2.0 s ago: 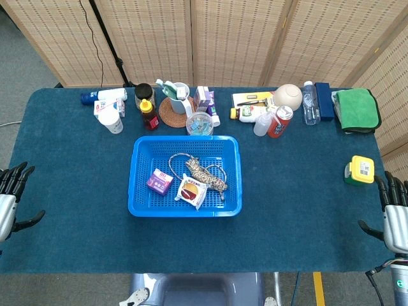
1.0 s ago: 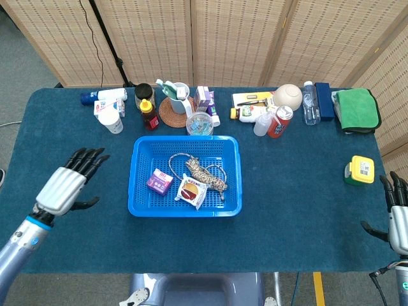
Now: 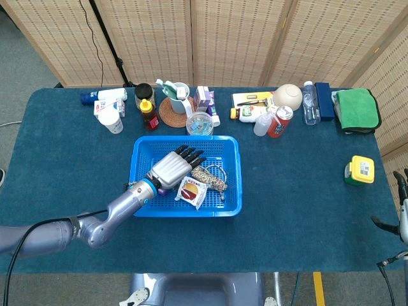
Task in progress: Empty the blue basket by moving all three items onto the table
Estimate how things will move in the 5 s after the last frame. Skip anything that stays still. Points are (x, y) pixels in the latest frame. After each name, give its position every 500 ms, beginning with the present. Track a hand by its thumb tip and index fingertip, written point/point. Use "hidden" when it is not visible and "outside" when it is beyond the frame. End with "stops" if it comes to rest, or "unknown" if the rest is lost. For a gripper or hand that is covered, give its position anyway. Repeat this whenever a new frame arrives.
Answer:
coiled rope bundle: (203, 174) (203, 174) (203, 174) (203, 174) (203, 175) (208, 175) (194, 157) (112, 91) (51, 61) (71, 92) (103, 127)
left robot hand: (177, 188)/(206, 159) (185, 183)/(210, 157) (190, 182)/(213, 158) (192, 180)/(213, 159) (195, 179)/(208, 166) (198, 178)/(210, 165) (179, 161)/(190, 145) (102, 103)/(103, 82) (45, 76)/(39, 56) (62, 102)/(62, 85) (88, 131)/(96, 95)
right robot hand: (372, 217)/(394, 171) (373, 217)/(396, 171) (374, 216)/(398, 171) (375, 216)/(399, 171) (375, 216)/(399, 171) (374, 217)/(397, 171) (371, 218)/(393, 172) (366, 220)/(386, 174) (361, 221)/(379, 175) stops

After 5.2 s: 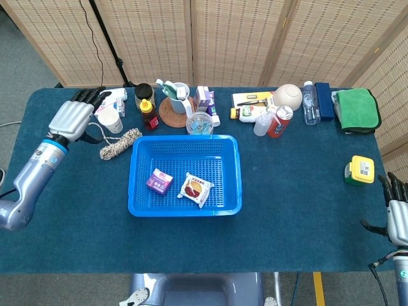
small purple box: (159, 182) (159, 182) (159, 182) (159, 182) (159, 182) (159, 182) (160, 181) (164, 177) (160, 159) (116, 137) (106, 155)
left robot hand: (100, 142)/(111, 92) (147, 175)/(173, 135) (161, 191)/(190, 155) (158, 193)/(186, 158) (155, 195)/(183, 162) (151, 195)/(179, 163) (150, 191)/(175, 163) (153, 185)/(173, 166) (151, 168)/(167, 146) (110, 150)/(118, 124) (108, 165)/(117, 129)

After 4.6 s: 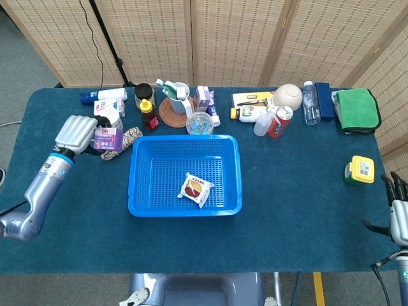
small purple box: (108, 139) (106, 159) (105, 171) stops
white snack packet: (196, 190) (196, 190) (196, 190) (196, 190) (196, 190) (196, 190) (196, 190) (194, 192) (193, 186) (160, 163) (111, 151)
left robot hand: (103, 152)/(110, 126) (109, 168)/(119, 130) (133, 183)/(151, 140) (170, 196)/(196, 159) (179, 201)/(205, 166) (183, 205)/(209, 171) (184, 205)/(210, 172) (184, 203)/(205, 176) (184, 195)/(200, 172) (153, 174)/(164, 149) (109, 162)/(111, 137)
right robot hand: (363, 221)/(382, 175) (363, 221)/(381, 176) (364, 220)/(383, 175) (367, 219)/(388, 174) (368, 219)/(389, 174) (369, 219)/(390, 174) (369, 219)/(390, 173) (369, 219)/(390, 174) (368, 219)/(389, 174) (364, 220)/(384, 175) (358, 224)/(373, 178)

